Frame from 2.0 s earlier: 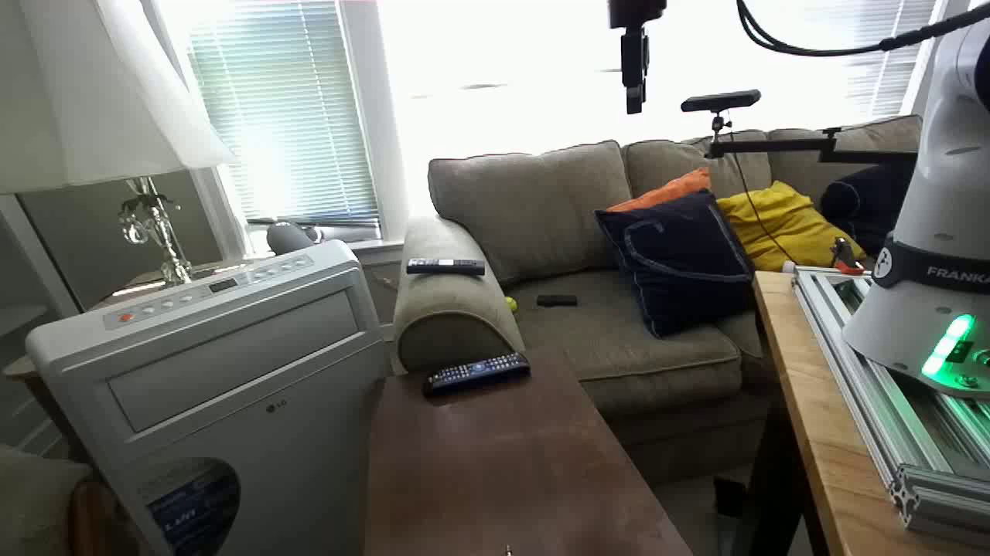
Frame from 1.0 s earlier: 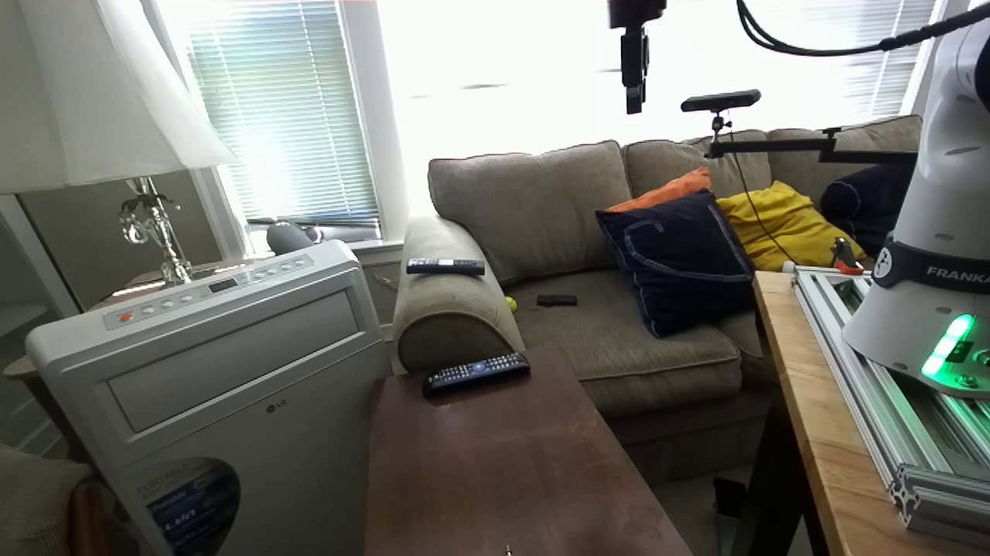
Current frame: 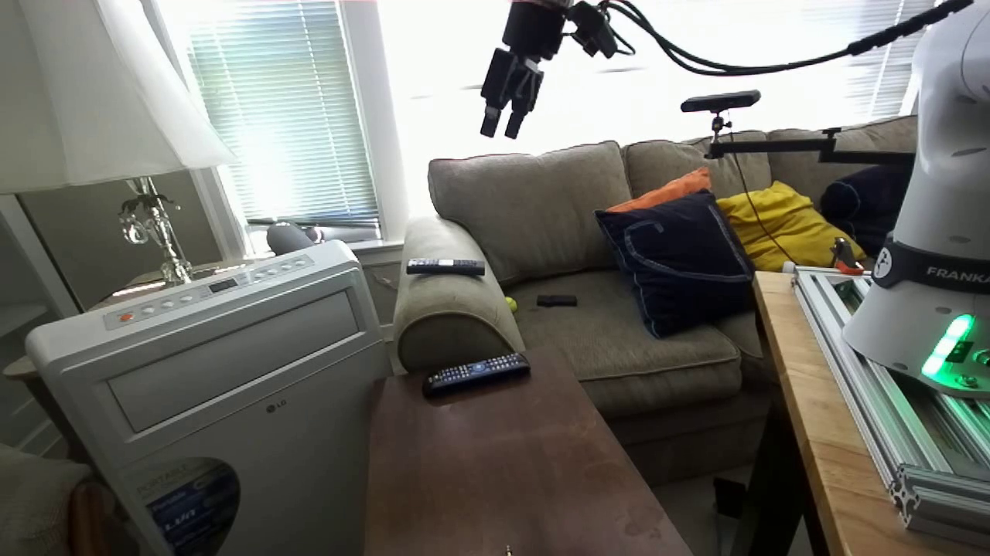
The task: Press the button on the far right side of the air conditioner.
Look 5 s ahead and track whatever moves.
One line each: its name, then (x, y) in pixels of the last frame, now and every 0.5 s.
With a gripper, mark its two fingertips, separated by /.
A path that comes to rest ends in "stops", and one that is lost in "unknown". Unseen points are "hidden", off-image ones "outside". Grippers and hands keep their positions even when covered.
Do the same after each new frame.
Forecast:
gripper: (510, 138)/(488, 136) (428, 149)/(396, 148) (364, 162)/(323, 160) (355, 167)/(310, 166) (363, 183)/(315, 179) (328, 205)/(301, 203) (299, 216)/(298, 216) (298, 237)/(298, 237) (298, 246)/(297, 246) stops

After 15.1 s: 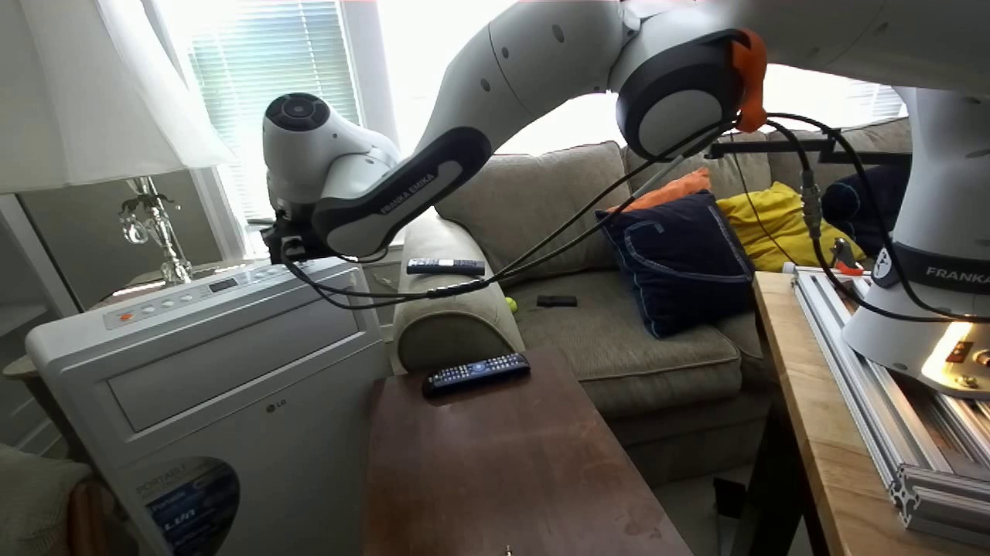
gripper: (300, 256)/(300, 256) (293, 253)/(293, 253) (293, 252)/(292, 252) (296, 255)/(295, 255) (297, 255)/(297, 255) (297, 255)/(297, 255) (297, 256)/(297, 256) (300, 257)/(300, 257) (302, 258)/(302, 259) (288, 253)/(288, 253) (272, 225)/(272, 225)

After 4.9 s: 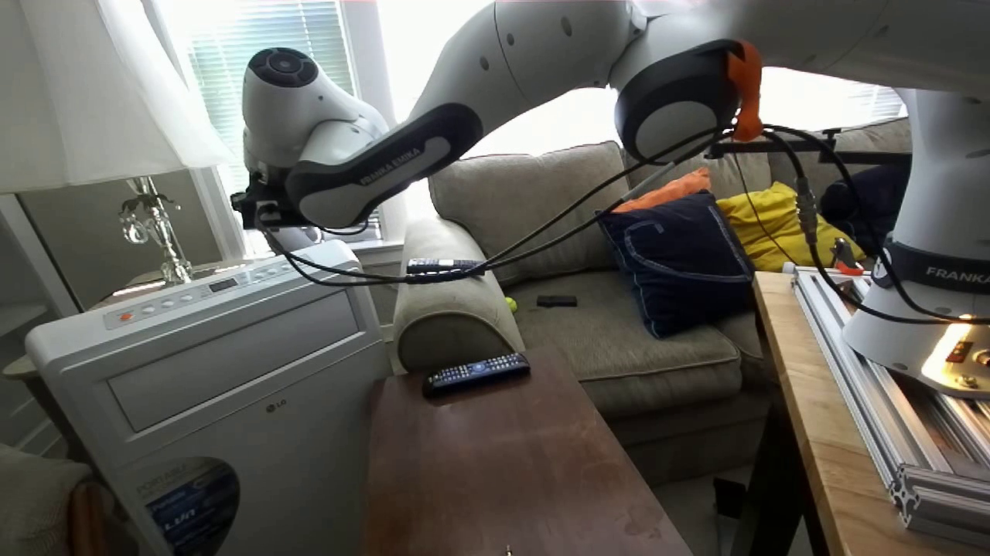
gripper: (272, 226)/(272, 226) (280, 229)/(279, 229) (291, 240)/(291, 240) (296, 251)/(296, 251) (300, 258)/(300, 258) (297, 256)/(297, 256) (297, 251)/(297, 251) (297, 260)/(296, 260) (291, 256)/(290, 256) stops

